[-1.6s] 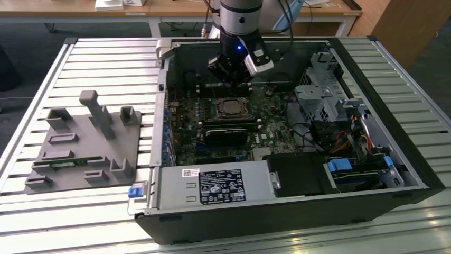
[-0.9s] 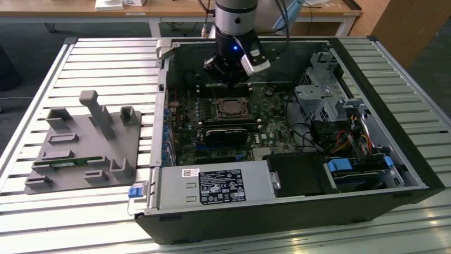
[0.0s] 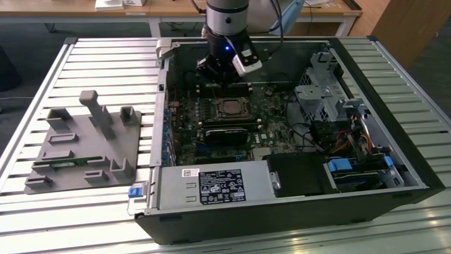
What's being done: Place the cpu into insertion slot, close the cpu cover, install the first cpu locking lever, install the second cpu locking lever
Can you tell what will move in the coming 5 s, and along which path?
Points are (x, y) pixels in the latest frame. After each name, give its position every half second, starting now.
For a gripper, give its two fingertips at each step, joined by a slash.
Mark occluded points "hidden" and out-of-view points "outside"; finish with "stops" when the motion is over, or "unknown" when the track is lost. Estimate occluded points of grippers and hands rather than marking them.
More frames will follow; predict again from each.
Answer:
gripper: (223, 98)/(223, 98) (220, 98)/(219, 98) (215, 99)/(215, 99) (212, 99)/(211, 99) (211, 99)/(210, 99) (209, 99)/(209, 99) (208, 97)/(208, 97) (208, 96)/(207, 96) (207, 94)/(206, 94) stops

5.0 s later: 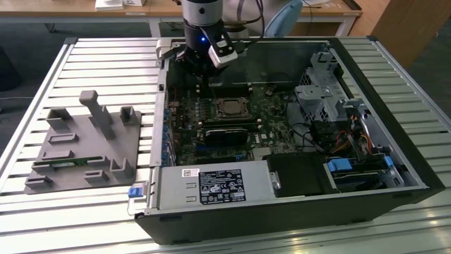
first metal cpu locking lever: (211, 90) (212, 89) (215, 89) (221, 90) (228, 93) stops
gripper: (206, 92)/(205, 92) (208, 91)/(207, 91) (214, 90)/(213, 90) (219, 90)/(218, 90) (220, 90)/(219, 90) (220, 89)/(219, 89) (222, 90)/(222, 90) stops

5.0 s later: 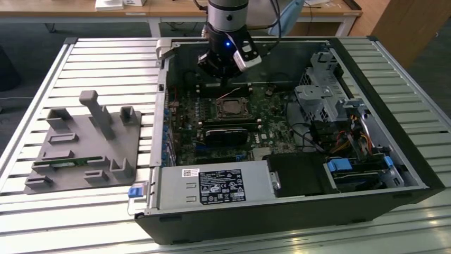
gripper: (224, 92)/(223, 92) (224, 92)/(223, 92) (225, 93)/(224, 93) (226, 93)/(225, 93) (227, 93)/(226, 93) (227, 93)/(226, 93) (227, 93)/(227, 93) (229, 93)/(228, 93) (231, 93)/(230, 93) (233, 94)/(232, 94) (235, 96)/(234, 96)

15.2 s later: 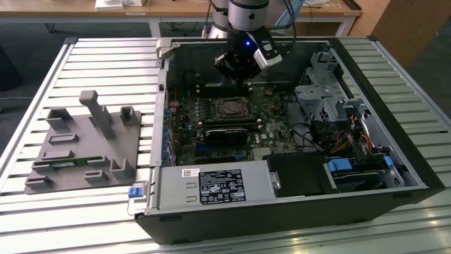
gripper: (238, 94)/(237, 94) (239, 98)/(238, 98) (240, 104)/(239, 104) (240, 108)/(239, 108) (239, 111)/(239, 111) (240, 115)/(239, 115) (236, 116)/(235, 116) (232, 117)/(231, 117) (229, 117)/(228, 117) (228, 119)/(227, 119) (227, 121)/(227, 121)

